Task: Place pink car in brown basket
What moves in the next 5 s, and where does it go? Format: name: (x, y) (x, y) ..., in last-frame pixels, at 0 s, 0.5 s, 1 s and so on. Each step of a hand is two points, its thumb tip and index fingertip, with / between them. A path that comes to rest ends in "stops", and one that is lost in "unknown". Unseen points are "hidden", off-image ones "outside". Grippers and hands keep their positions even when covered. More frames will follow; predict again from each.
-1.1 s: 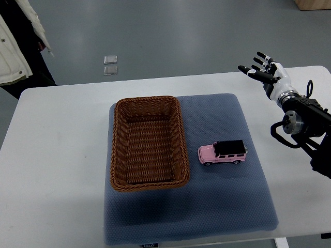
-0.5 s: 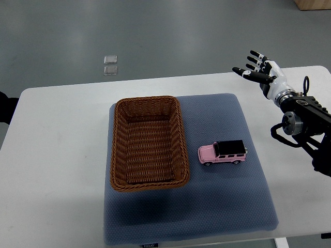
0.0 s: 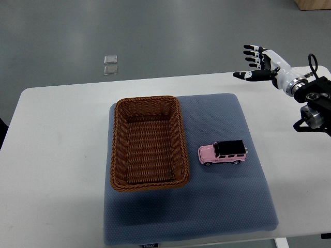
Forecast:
pink toy car: (223, 153) (223, 153) (223, 153) (223, 153) (223, 153) (224, 154) (225, 154) (222, 129) (182, 101) (149, 117) (145, 135)
five-fingered robot hand: (234, 74)/(244, 47) (233, 93)/(221, 58) (236, 111)/(208, 81) (239, 135)/(207, 110) (242, 155)/(208, 132) (240, 162)/(210, 141) (236, 163)/(213, 145) (233, 138)/(212, 120) (193, 110)/(173, 90) (161, 124)/(139, 106) (156, 141)/(134, 124)

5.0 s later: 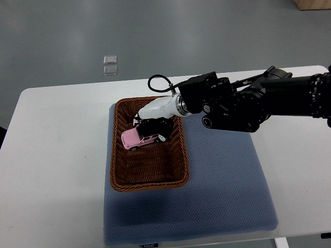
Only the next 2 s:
pink toy car: (145, 135) (150, 139) stops
five-fingered robot hand: (156, 141)/(134, 125) (161, 143)/(135, 128) (169, 103)/(146, 77) (202, 74)/(203, 47) (232, 58)/(245, 40)

